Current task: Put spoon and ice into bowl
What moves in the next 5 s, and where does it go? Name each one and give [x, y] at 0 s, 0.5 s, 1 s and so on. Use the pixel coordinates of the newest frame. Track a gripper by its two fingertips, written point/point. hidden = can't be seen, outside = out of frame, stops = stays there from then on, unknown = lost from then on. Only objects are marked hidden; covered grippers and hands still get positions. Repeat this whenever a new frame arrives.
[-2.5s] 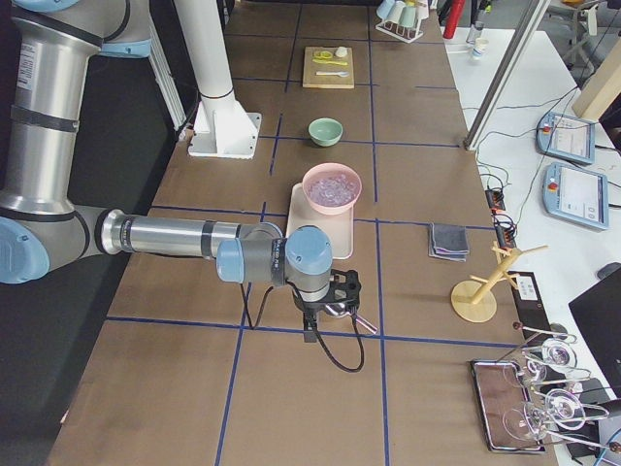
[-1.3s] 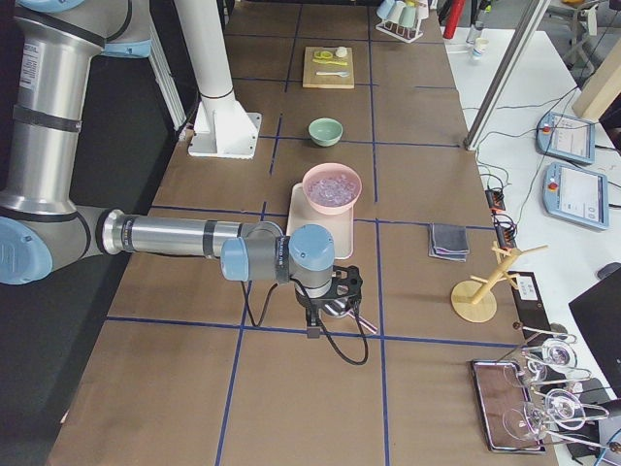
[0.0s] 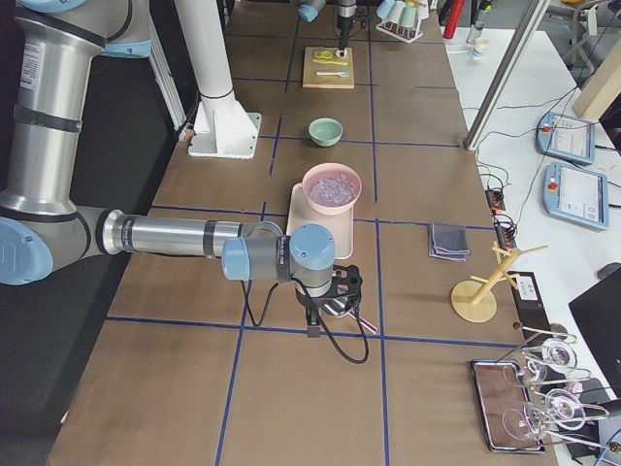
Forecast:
white spoon: [332, 74] [332, 74] [332, 74] [332, 74] [331, 76] [330, 81] [329, 87] [324, 99] [318, 113] [316, 124] [318, 128]
right gripper: [342, 53]/[342, 49] [337, 63]/[337, 57] [331, 72]/[331, 66] [329, 77]/[329, 72] [327, 78]/[327, 75] [325, 83]/[325, 79] [322, 87]/[322, 84] [318, 99]/[318, 96] [313, 113]/[313, 109] [310, 122]/[310, 118] [314, 117]/[314, 111]

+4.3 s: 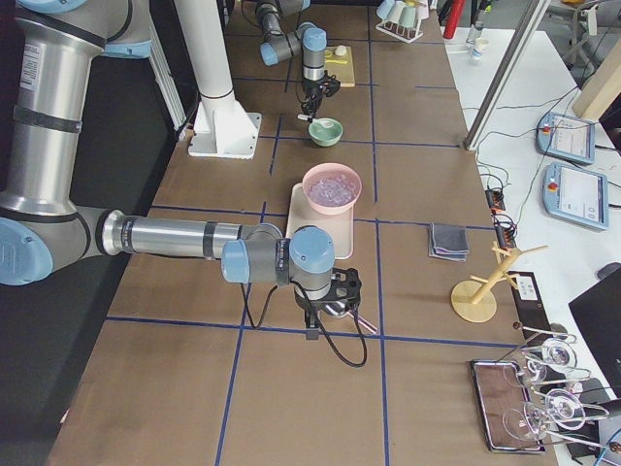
left gripper: [311, 339]/[312, 325] [311, 339]/[312, 325] [314, 335]/[314, 322] [317, 332]/[317, 318] [321, 323]/[321, 310] [330, 307]/[327, 295] [338, 274]/[335, 263] [346, 234]/[343, 224] [354, 194]/[350, 185] [350, 185]/[347, 177] [340, 193]/[337, 185]
right gripper: [310, 121]/[310, 117] [310, 124]/[310, 118] [321, 99]/[321, 94] [332, 72]/[332, 66] [340, 54]/[340, 49] outside outside outside outside outside outside

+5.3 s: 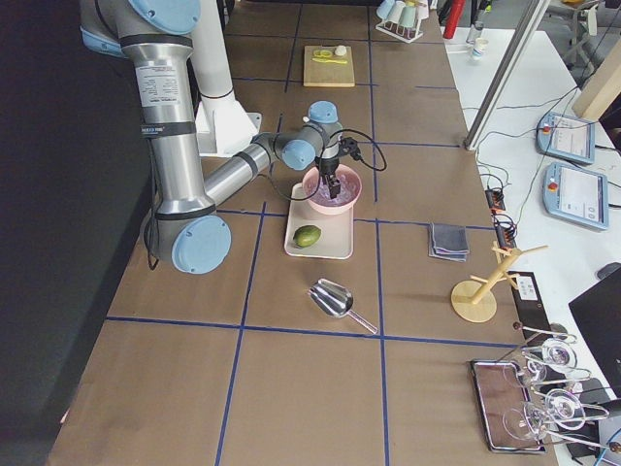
clear ice cube: [329, 195] [329, 195] [328, 179] [327, 160] [326, 143] [323, 139] [321, 134] [321, 133] [324, 137] [324, 137] hidden
left gripper: [334, 197]/[332, 189] [329, 198]/[328, 192] [328, 181]/[327, 176] [327, 162]/[327, 157] [326, 145]/[326, 140] [324, 141]/[323, 136] [322, 136]/[320, 131] [320, 133]/[318, 128] [324, 134]/[321, 128] [342, 139]/[340, 132] [358, 167]/[360, 161]

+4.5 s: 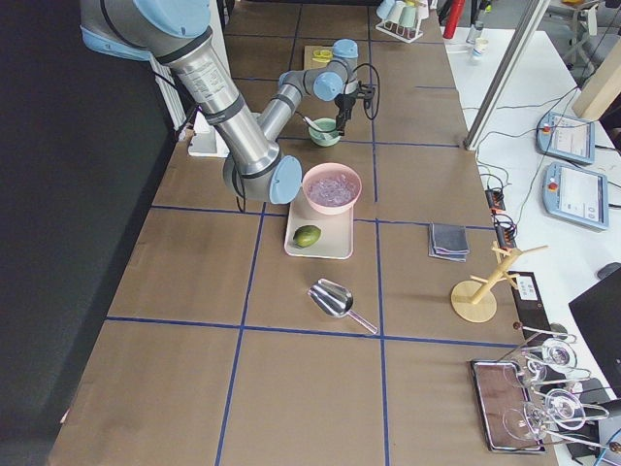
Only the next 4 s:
left gripper: [341, 136]/[338, 129] [357, 164]/[358, 158] [373, 193]/[378, 187] [368, 231]/[373, 224] [341, 279]/[344, 270] [314, 328]/[315, 315] stops

